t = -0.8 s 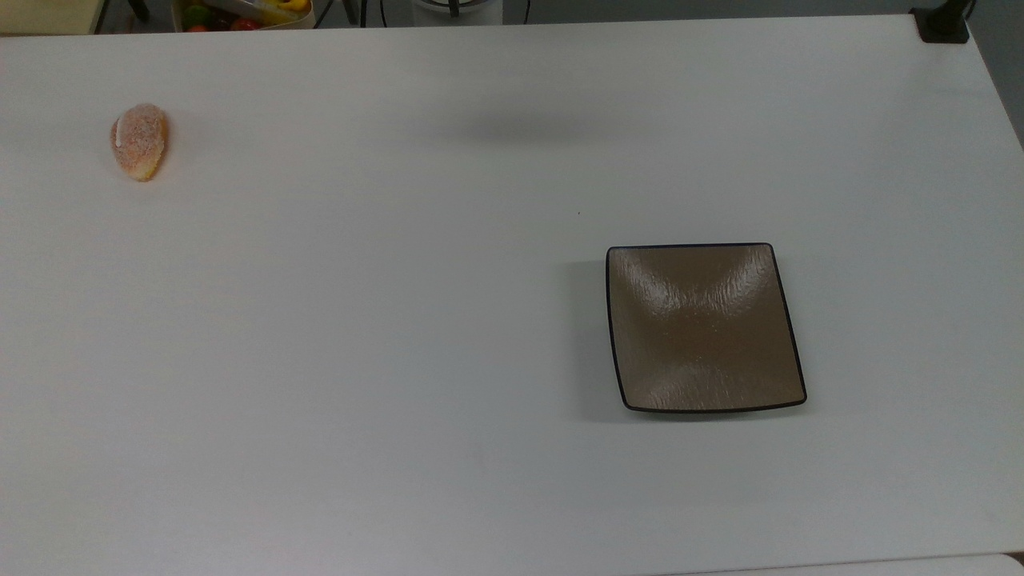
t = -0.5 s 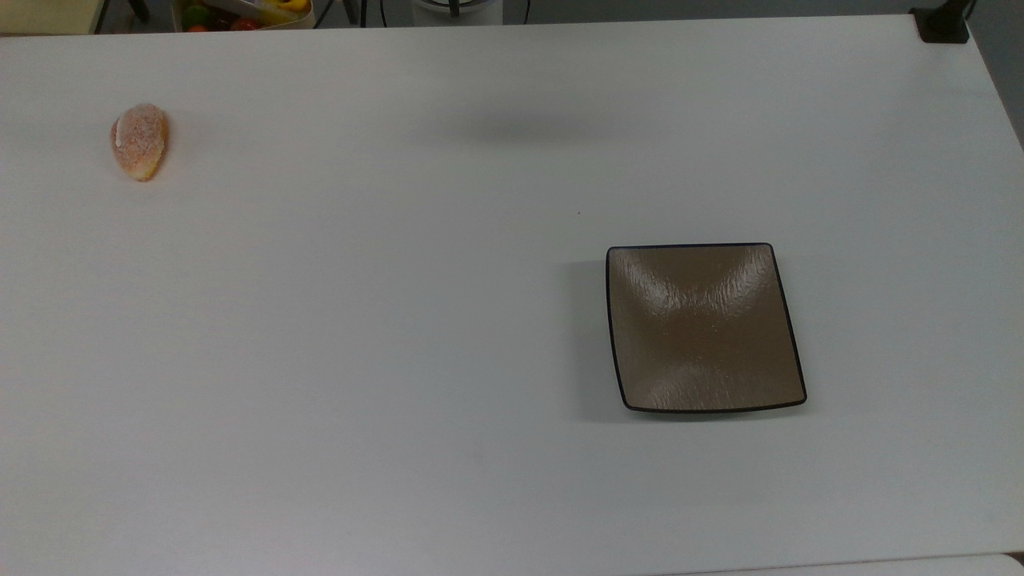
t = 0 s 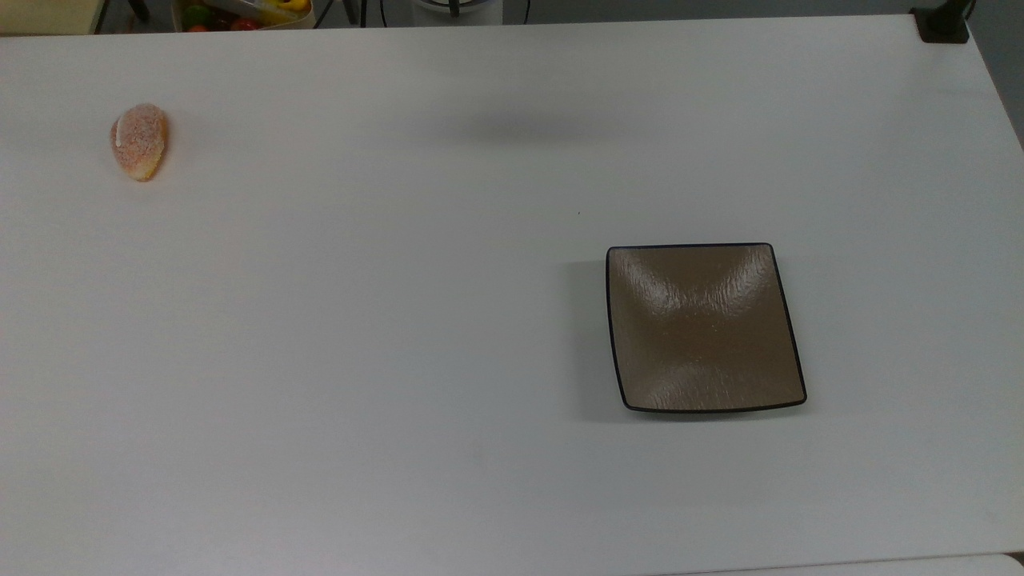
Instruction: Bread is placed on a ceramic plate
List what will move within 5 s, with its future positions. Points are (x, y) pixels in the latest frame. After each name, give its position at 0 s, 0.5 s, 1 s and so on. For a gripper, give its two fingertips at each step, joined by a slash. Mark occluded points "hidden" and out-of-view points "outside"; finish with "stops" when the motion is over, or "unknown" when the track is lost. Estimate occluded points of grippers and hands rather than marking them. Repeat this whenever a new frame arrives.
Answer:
oval bread roll: (139, 142) (139, 142) (139, 142) (139, 142) (139, 142) (139, 142) (139, 142) (139, 142) (140, 143) (139, 139) (141, 116)
black two-finger gripper: outside outside outside outside (35, 45)/(123, 45) (71, 99)/(150, 98) (95, 130)/(171, 127) (105, 138)/(176, 136) (114, 141)/(173, 140) (119, 134)/(156, 133) (119, 108)/(159, 106)

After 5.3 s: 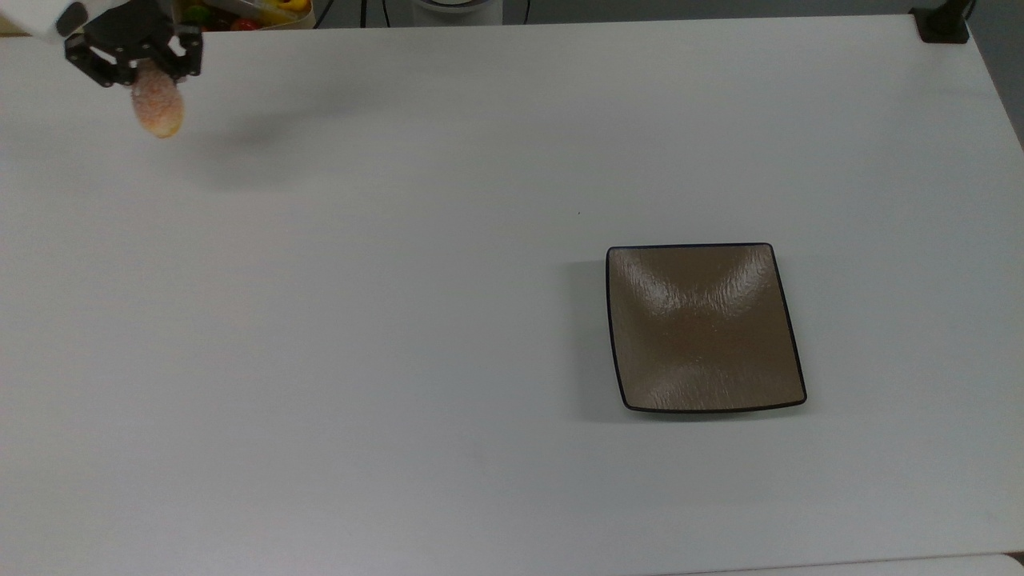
oval bread roll: (155, 96) (333, 112) (545, 171) (653, 263) (698, 306) (701, 327) (697, 331) stops
black two-finger gripper: (133, 86)/(176, 83) (308, 104)/(356, 95) (521, 166)/(564, 153) (629, 261)/(674, 248) (673, 310)/(718, 295) (675, 332)/(719, 317) (669, 339)/(726, 322) (658, 339)/(734, 320) (655, 284)/(742, 272) (608, 147)/(704, 147) outside

